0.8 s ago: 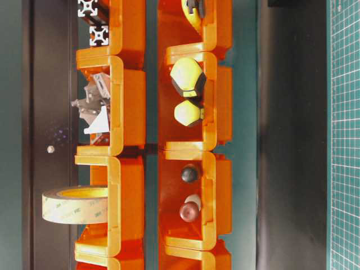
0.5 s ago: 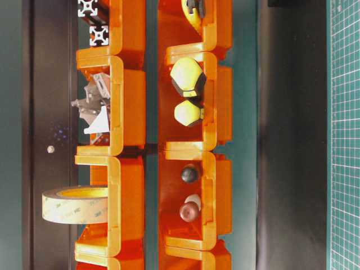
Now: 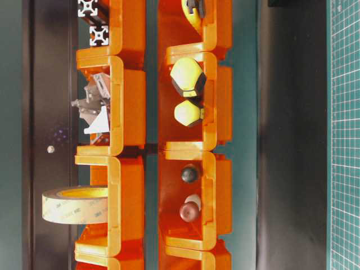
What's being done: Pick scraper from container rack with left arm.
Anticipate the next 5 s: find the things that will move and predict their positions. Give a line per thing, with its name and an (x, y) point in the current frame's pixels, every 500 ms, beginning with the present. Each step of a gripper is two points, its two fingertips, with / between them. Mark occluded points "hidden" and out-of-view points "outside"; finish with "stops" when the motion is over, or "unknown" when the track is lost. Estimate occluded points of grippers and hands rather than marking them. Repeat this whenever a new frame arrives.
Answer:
metal scraper with wooden handle: hidden hidden hidden hidden hidden hidden hidden hidden hidden (178, 265) (144, 257)

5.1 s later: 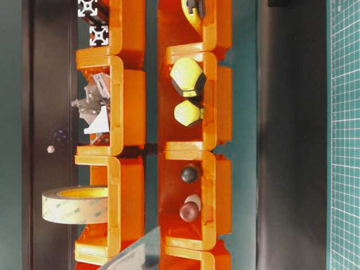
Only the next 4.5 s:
metal scraper with wooden handle: (138, 256) (215, 227) (230, 171) (240, 133) (241, 126) (268, 128) hidden hidden hidden (357, 107)
black robot gripper: outside outside outside (174, 156)/(198, 166) (177, 148)/(199, 158) (171, 141)/(216, 165) (157, 149)/(217, 184) (137, 171)/(196, 210) (116, 218)/(175, 245) (107, 264)/(166, 269)

